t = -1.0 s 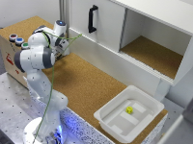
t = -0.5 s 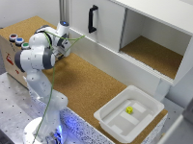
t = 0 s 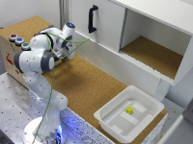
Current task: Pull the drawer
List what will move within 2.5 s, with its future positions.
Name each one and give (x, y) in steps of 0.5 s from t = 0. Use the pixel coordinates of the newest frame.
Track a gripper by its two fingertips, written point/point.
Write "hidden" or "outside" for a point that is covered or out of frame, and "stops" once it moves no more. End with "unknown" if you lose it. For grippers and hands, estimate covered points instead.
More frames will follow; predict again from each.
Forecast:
wooden drawer with black handle: (44, 51) (50, 55) (55, 58) stops
gripper: (64, 56)/(62, 54) (69, 59)/(68, 57) (75, 63)/(73, 60) (80, 68)/(75, 61) (81, 66)/(75, 58) (80, 64)/(74, 56)

